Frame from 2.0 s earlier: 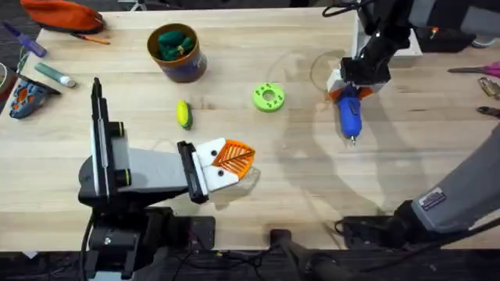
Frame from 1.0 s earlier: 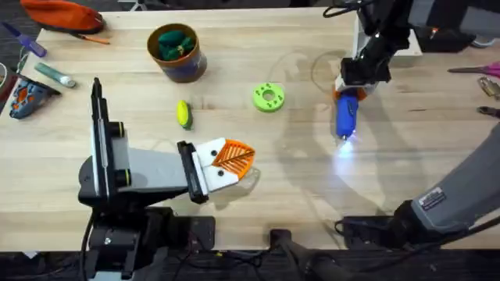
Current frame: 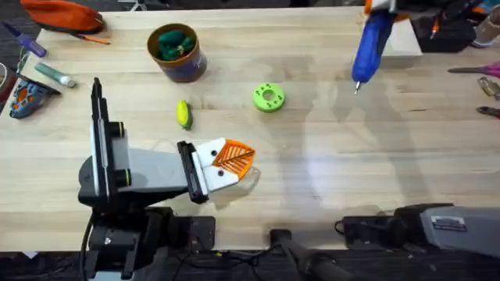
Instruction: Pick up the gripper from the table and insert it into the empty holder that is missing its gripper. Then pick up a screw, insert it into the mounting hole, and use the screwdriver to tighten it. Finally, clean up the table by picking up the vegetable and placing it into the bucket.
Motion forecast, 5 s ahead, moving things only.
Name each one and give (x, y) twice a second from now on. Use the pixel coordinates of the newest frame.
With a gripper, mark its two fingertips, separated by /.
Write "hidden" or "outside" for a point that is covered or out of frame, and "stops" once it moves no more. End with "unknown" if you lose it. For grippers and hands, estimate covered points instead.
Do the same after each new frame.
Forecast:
blue electric screwdriver: (377, 30) (355, 9) (333, 13) (315, 15) (310, 12) (305, 8) (291, 7) (260, 17) (238, 36) (207, 51) (196, 58)
right gripper: (367, 9)/(397, 16) outside outside outside outside outside outside outside (209, 25)/(222, 6) (186, 50)/(198, 19) (175, 67)/(186, 31)

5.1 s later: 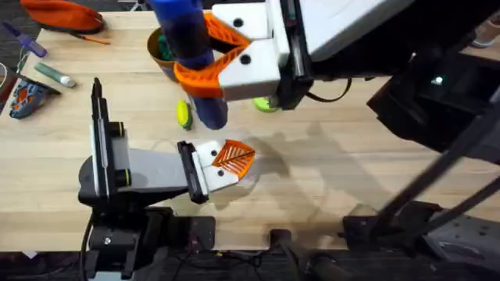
blue electric screwdriver: (195, 59) (191, 74) (180, 85) (175, 87) (170, 90) (172, 88) (174, 86) (175, 88) (178, 86) (175, 85) (172, 84)
right gripper: (174, 69)/(185, 33) (179, 98)/(184, 59) (169, 112)/(175, 71) (165, 113)/(171, 73) (160, 116)/(166, 76) (162, 112)/(168, 74) (163, 109)/(170, 72) (164, 111)/(170, 74) (166, 107)/(173, 72) (163, 106)/(170, 70) (160, 104)/(167, 69)

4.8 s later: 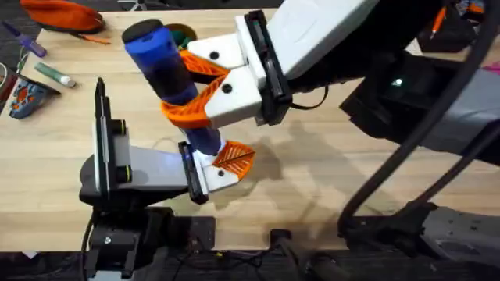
blue electric screwdriver: (173, 84) (171, 83) (213, 67) (254, 52) (321, 26) (351, 59) (353, 87) (350, 94) stops
right gripper: (161, 105)/(168, 69) (159, 103)/(166, 68) (198, 75)/(206, 48) (237, 48)/(246, 28) (300, 11)/(312, 5) (329, 60)/(339, 41) (340, 97)/(342, 76) (342, 113)/(337, 82) (341, 121)/(331, 80) (334, 114)/(325, 74) outside

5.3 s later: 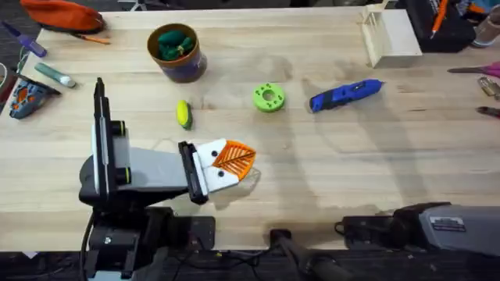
left gripper: (255, 151)/(255, 154) (255, 151)/(255, 154) (255, 151)/(255, 154) (253, 145)/(258, 160) (245, 130)/(264, 176) (222, 117)/(252, 154) (181, 101)/(228, 127) (150, 88)/(203, 99) (137, 98)/(188, 96) (147, 110)/(196, 105) (153, 116)/(198, 109)

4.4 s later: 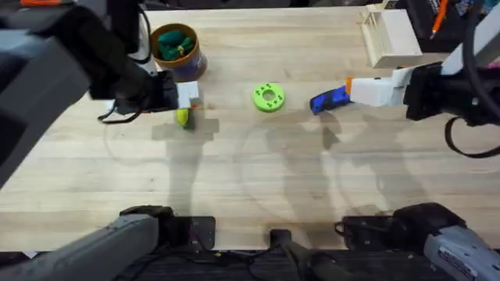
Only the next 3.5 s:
yellow and green toy corn: (184, 115) (184, 115) (184, 115) (180, 116) (170, 84) (160, 44) (164, 39) (171, 43)
left gripper: (145, 109)/(195, 105) (152, 115)/(198, 108) (159, 120)/(200, 112) (169, 116)/(189, 114) (161, 83)/(179, 84) (150, 41)/(169, 41) (156, 36)/(173, 36) (163, 40)/(180, 39)

